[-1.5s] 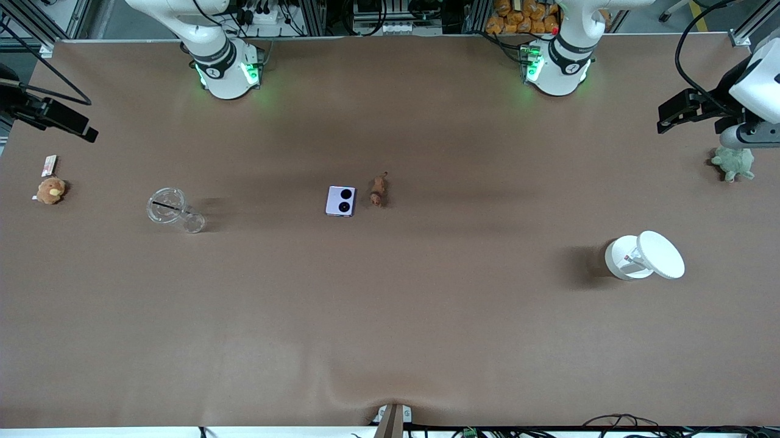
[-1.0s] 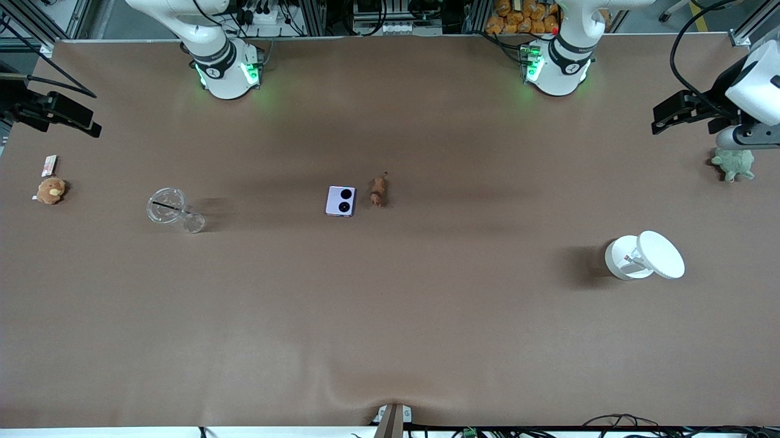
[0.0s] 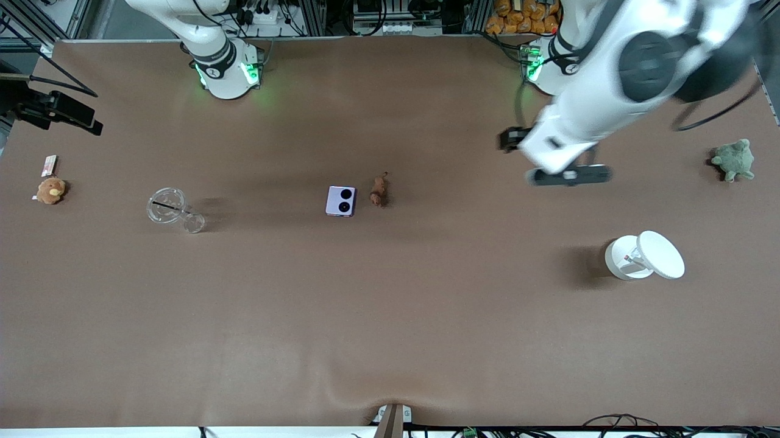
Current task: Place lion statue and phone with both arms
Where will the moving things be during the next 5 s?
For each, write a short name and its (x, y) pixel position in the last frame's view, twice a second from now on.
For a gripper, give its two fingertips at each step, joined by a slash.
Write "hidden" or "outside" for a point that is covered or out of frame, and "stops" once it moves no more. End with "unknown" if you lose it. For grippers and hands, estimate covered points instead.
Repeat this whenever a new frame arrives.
robot's left gripper: (510, 150)/(554, 147) (430, 159)/(469, 157) (384, 169)/(418, 165) (372, 181)/(403, 176) (363, 194)/(394, 190) (365, 201)/(391, 197) (369, 202)/(381, 200) (373, 198)/(386, 195) (441, 220)/(455, 213) (532, 263)/(543, 252) (553, 273)/(565, 267)
robot's right gripper: (52, 125)/(100, 130) (52, 125)/(100, 130) (54, 125)/(101, 130) (54, 125)/(102, 130) (55, 125)/(103, 130) (56, 123)/(104, 128) (58, 125)/(105, 130) (64, 131)/(110, 136) (115, 170)/(158, 172) (185, 183)/(224, 190) (254, 196)/(290, 202)

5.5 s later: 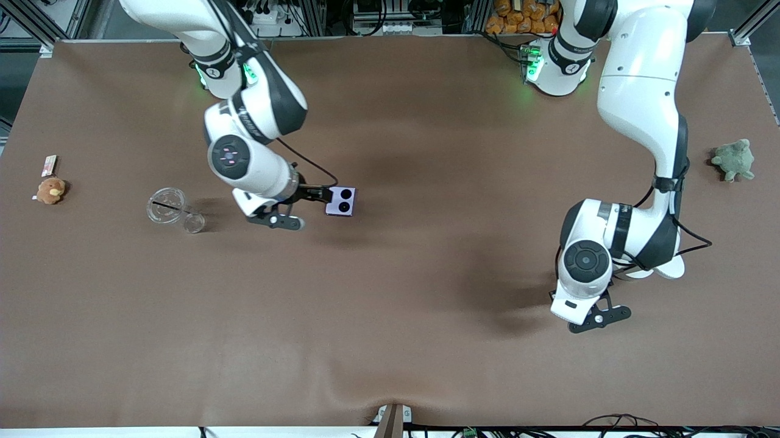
lavender flip phone: (340, 201) (340, 201) (340, 201) (340, 201) (340, 201) (340, 201) (340, 201) (319, 208) (280, 218) (252, 221) (244, 222)
robot's left gripper: (573, 298)/(586, 293) (576, 297)/(590, 294) (579, 299)/(597, 295) (569, 303)/(604, 295) (577, 300)/(615, 294) (605, 274)/(652, 267) (625, 240)/(674, 231) (633, 194)/(683, 189) (636, 155)/(689, 156) (638, 140)/(690, 142) (649, 136)/(702, 137)
robot's right gripper: (292, 195)/(325, 200) (313, 200)/(344, 205) (318, 200)/(348, 204) (321, 196)/(351, 200) (322, 198)/(351, 202) (326, 196)/(355, 200) (329, 197)/(355, 200) (308, 205)/(334, 209) (265, 210)/(291, 214) (238, 215)/(264, 217) (232, 217)/(259, 218)

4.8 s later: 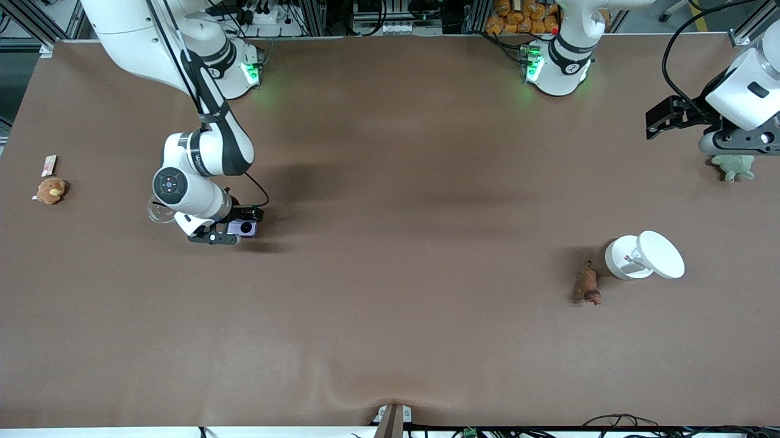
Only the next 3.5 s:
robot's left gripper: (649, 137)/(702, 138) (657, 131)/(709, 131) (663, 130)/(715, 129) (662, 132)/(713, 131) (663, 141)/(715, 140) (664, 149)/(716, 151) stops
robot's right gripper: (232, 217)/(257, 219) (230, 217)/(260, 219) (206, 218)/(240, 219) (134, 204)/(177, 204) (56, 178)/(104, 182) (24, 148)/(74, 155) (35, 133)/(80, 142) (37, 134)/(83, 143)

